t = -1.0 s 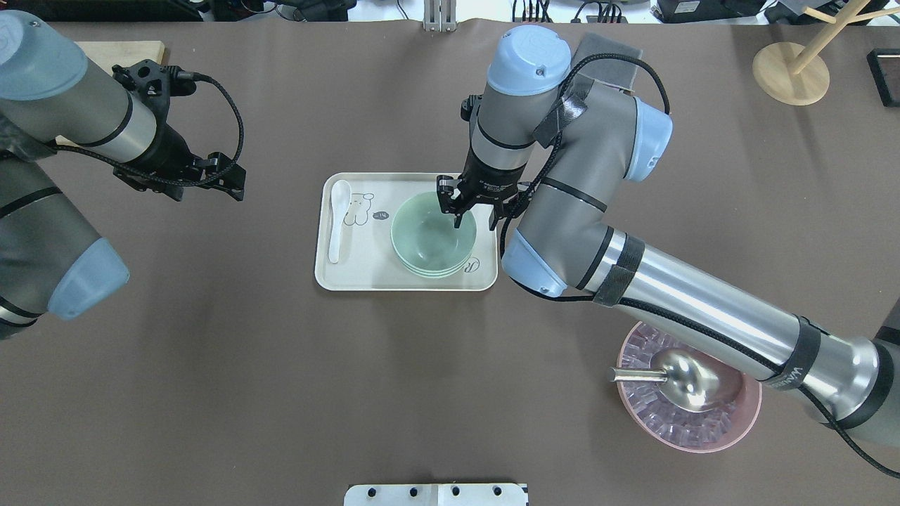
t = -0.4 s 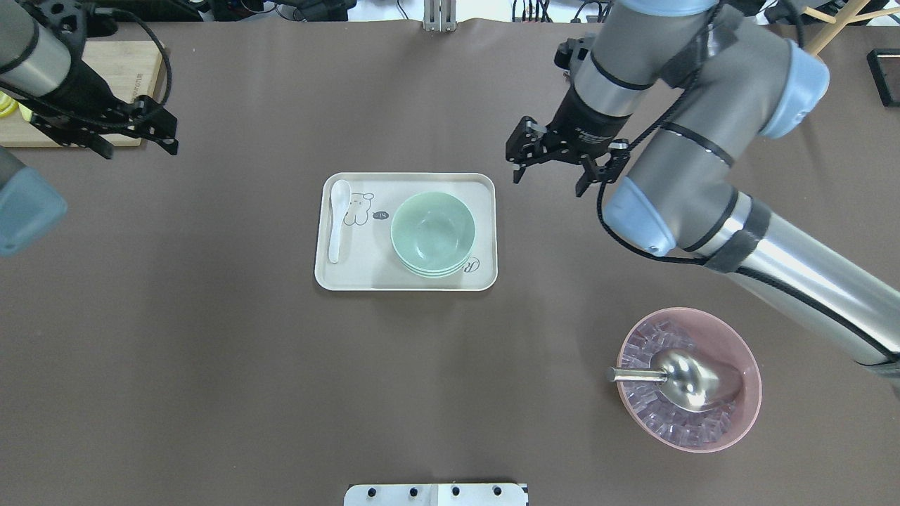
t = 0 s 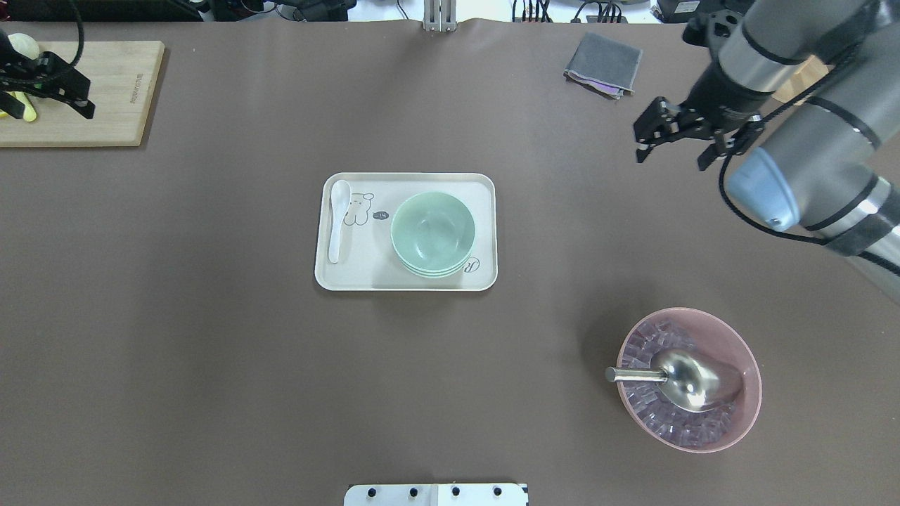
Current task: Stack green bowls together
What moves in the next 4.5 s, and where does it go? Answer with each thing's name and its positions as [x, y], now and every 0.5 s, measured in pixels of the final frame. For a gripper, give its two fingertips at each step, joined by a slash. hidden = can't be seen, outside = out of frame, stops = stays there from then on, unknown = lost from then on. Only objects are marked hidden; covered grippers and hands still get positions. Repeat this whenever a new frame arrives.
robot's left gripper: [23, 113]/[89, 114] outside/[5, 91] outside outside outside stops
robot's right gripper: [632, 160]/[689, 168] [828, 159]/[883, 155] outside outside outside stops

